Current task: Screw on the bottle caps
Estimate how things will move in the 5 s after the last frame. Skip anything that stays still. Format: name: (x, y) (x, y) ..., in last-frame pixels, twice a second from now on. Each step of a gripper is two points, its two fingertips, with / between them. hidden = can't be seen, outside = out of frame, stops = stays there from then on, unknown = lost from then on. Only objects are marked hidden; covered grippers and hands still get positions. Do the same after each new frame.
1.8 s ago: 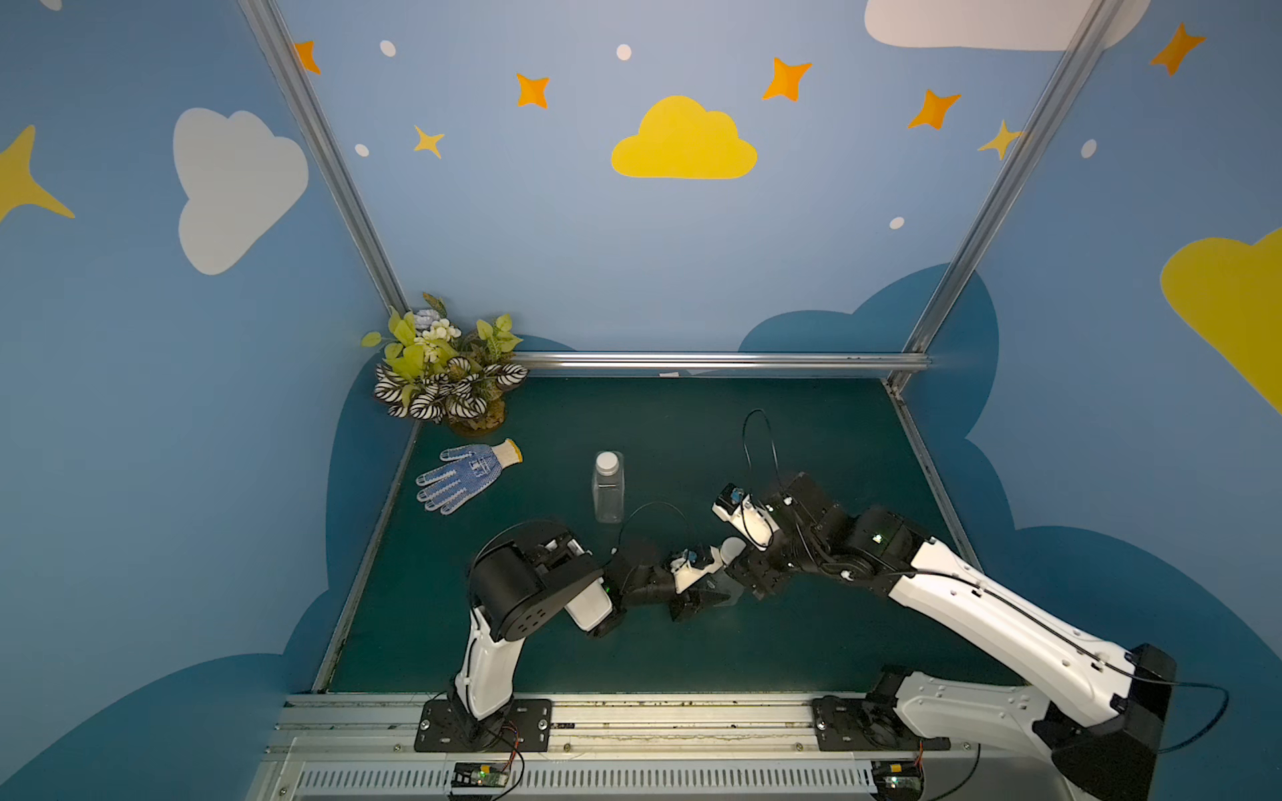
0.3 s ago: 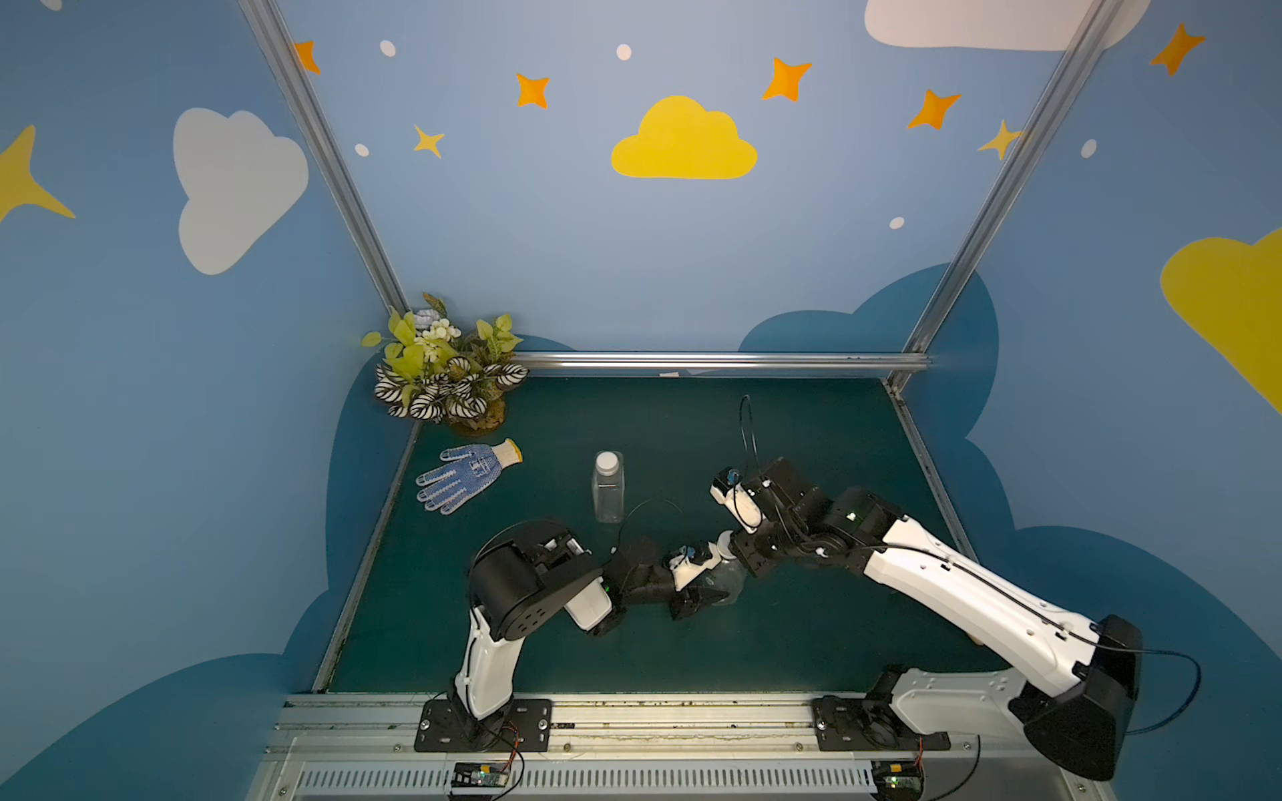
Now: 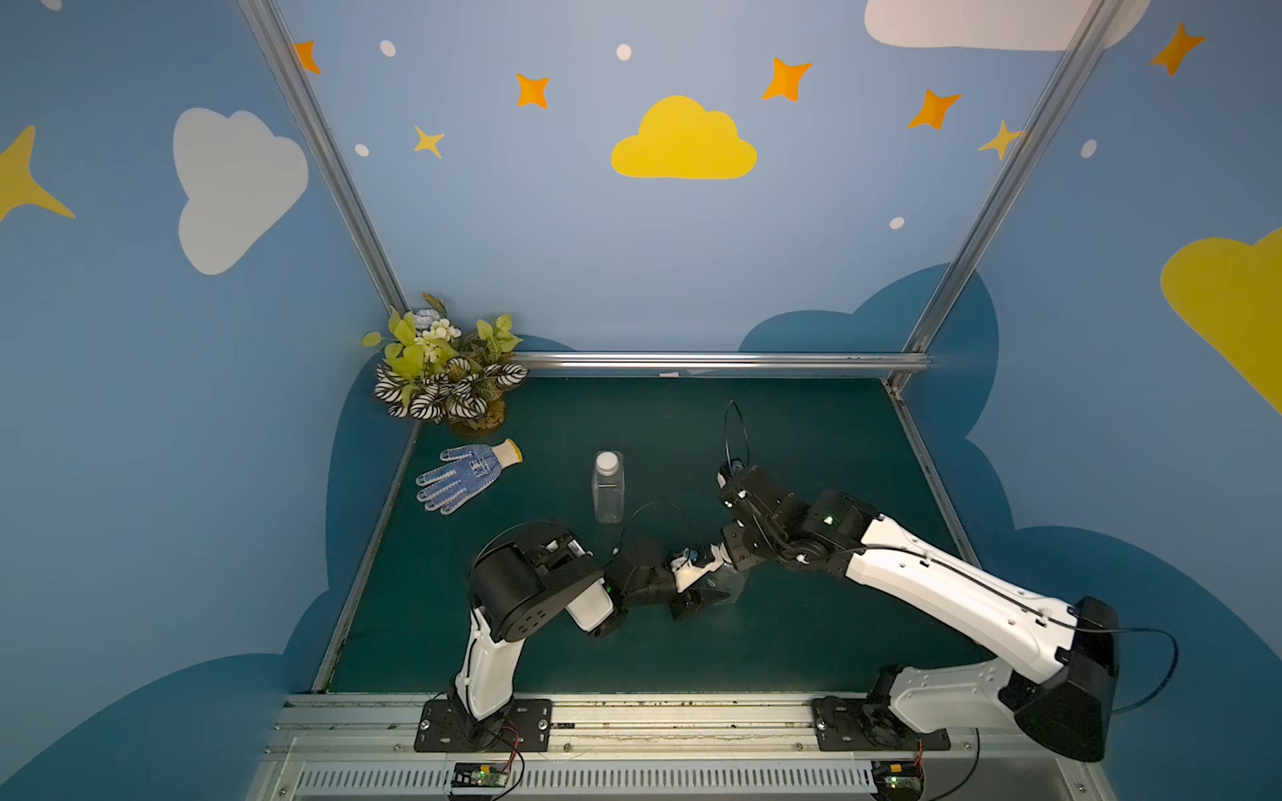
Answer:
white bottle cap: (729, 545) hidden (733, 547) (726, 541) (718, 536) (711, 531) stops
left gripper: (723, 567)/(729, 597) (731, 571)/(735, 603) (725, 567)/(731, 599) (718, 562)/(724, 593) (712, 557)/(718, 588) stops
right gripper: (725, 555)/(731, 531) (727, 559)/(739, 537) (739, 571)/(763, 539) (728, 560)/(748, 532) (716, 549)/(732, 525) (705, 539)/(717, 519) stops

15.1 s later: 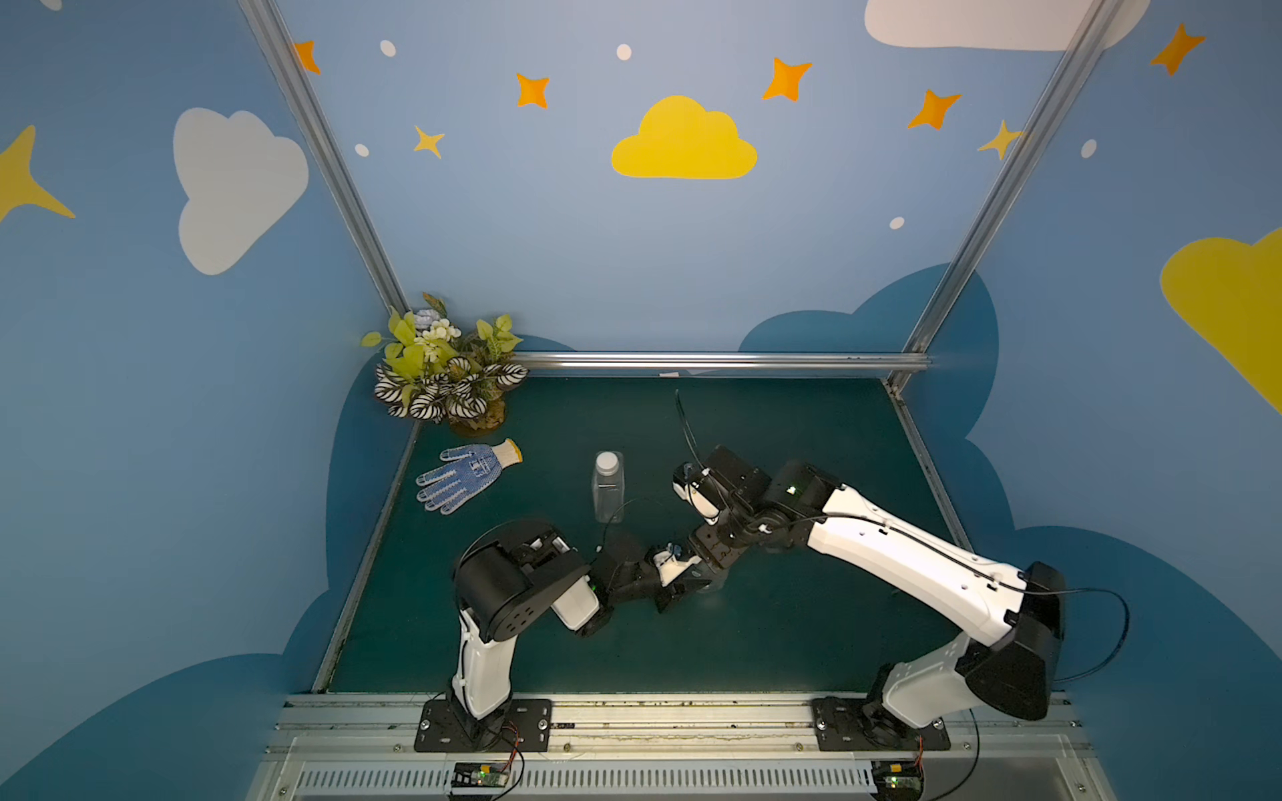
right gripper: (699, 549)/(713, 527) (707, 551)/(723, 533) (707, 551)/(723, 535) (710, 551)/(726, 535) (711, 551)/(727, 535) (710, 551)/(726, 535) (709, 551)/(725, 535) (707, 549)/(723, 533) (697, 545)/(711, 525) (697, 548)/(704, 523) (681, 541)/(676, 507)

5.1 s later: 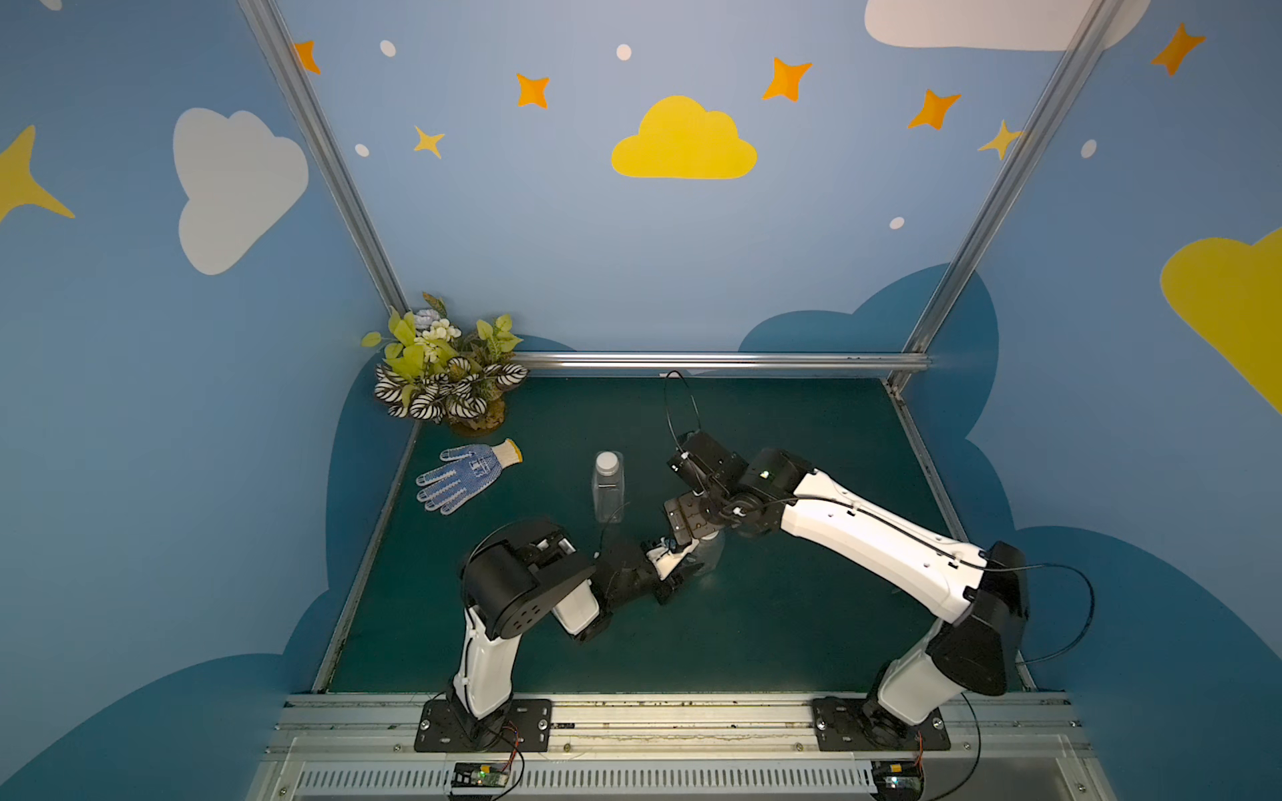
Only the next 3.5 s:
round clear plastic bottle: (705, 547) (689, 514) (682, 499) stops
left gripper: (689, 541)/(705, 567) (673, 513)/(695, 532) (666, 503)/(690, 519) (642, 502)/(674, 516) (584, 501)/(637, 509) (526, 499)/(600, 501) (488, 511)/(567, 509) (488, 517)/(562, 520)
right gripper: (677, 539)/(669, 503) (746, 530)/(743, 493) (773, 532)/(773, 494) (785, 533)/(797, 502) (813, 524)/(855, 510) (842, 514)/(914, 518) (845, 509)/(925, 519) (830, 505)/(907, 514)

